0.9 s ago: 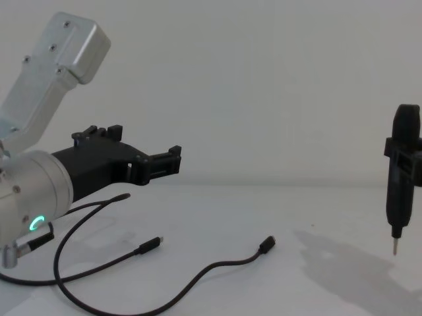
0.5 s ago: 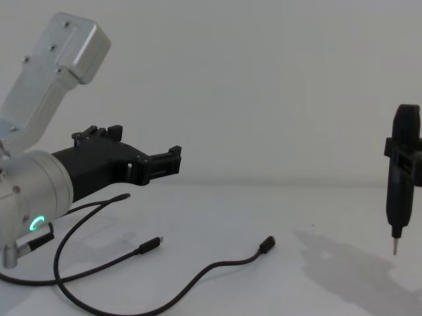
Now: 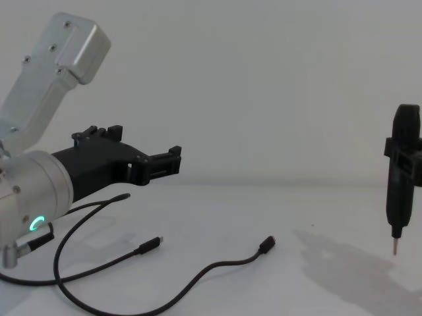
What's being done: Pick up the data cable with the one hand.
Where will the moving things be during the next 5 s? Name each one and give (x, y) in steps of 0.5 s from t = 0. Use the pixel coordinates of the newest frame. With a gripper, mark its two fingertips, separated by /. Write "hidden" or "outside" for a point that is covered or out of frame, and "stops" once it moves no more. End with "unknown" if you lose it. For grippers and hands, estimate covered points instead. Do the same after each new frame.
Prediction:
black tester pen: (402, 172) (402, 172) (402, 172) (402, 172) (402, 172) (402, 172) (402, 172) (402, 172) (402, 172) (402, 172) (392, 169)
left gripper: (176, 157)/(117, 134) (176, 157)/(117, 134) (204, 169)/(145, 146) (225, 194)/(167, 170) (231, 223)/(176, 196) (226, 244)/(178, 211) (241, 264)/(194, 228) (248, 279)/(201, 241) (242, 280)/(203, 249) (230, 274)/(209, 256) (222, 269)/(213, 261)
right gripper: (389, 147)/(414, 145) (389, 147)/(414, 145) (389, 147)/(414, 145) (389, 147)/(414, 145) (389, 147)/(414, 145) (389, 147)/(414, 145) (389, 147)/(414, 145) (389, 147)/(414, 145) (389, 147)/(414, 145) (389, 147)/(414, 145) (379, 144)/(405, 142)

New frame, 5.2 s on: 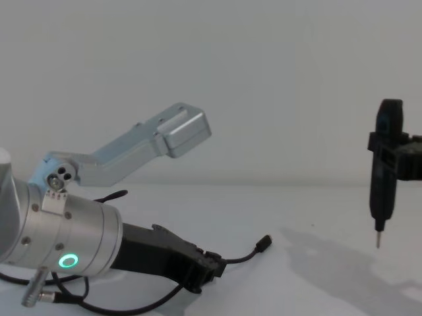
black tester pen: (386, 167) (341, 157) (315, 148) (291, 146) (277, 152) (271, 158) (272, 164) (273, 171) (273, 174) stops
right gripper: (373, 142)/(398, 140) (329, 133)/(353, 132) (303, 126)/(326, 124) (282, 125)/(304, 124) (267, 131)/(288, 130) (261, 138)/(282, 136) (262, 144)/(282, 143) (263, 151)/(283, 149) (263, 154)/(283, 152) stops

